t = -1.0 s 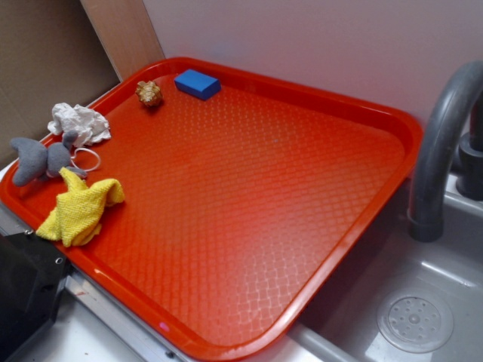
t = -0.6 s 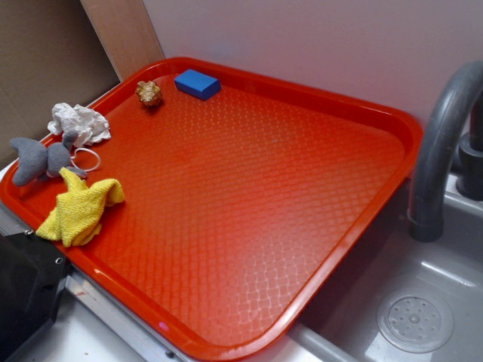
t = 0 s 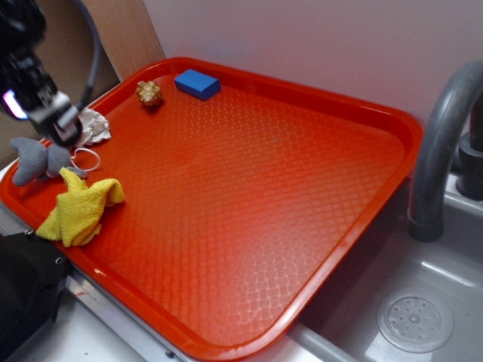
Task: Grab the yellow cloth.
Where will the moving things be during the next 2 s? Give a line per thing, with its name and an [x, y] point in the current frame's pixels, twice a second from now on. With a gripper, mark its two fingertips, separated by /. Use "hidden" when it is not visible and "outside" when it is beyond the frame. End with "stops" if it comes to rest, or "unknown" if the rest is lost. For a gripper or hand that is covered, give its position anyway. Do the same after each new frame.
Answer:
yellow cloth: [80, 209] [80, 210] [83, 215] [85, 185] [117, 41]
robot's right gripper: [33, 106]/[71, 123] [74, 170]/[105, 190] [111, 210]/[131, 224] [99, 186]/[110, 194] [134, 27]/[145, 32]

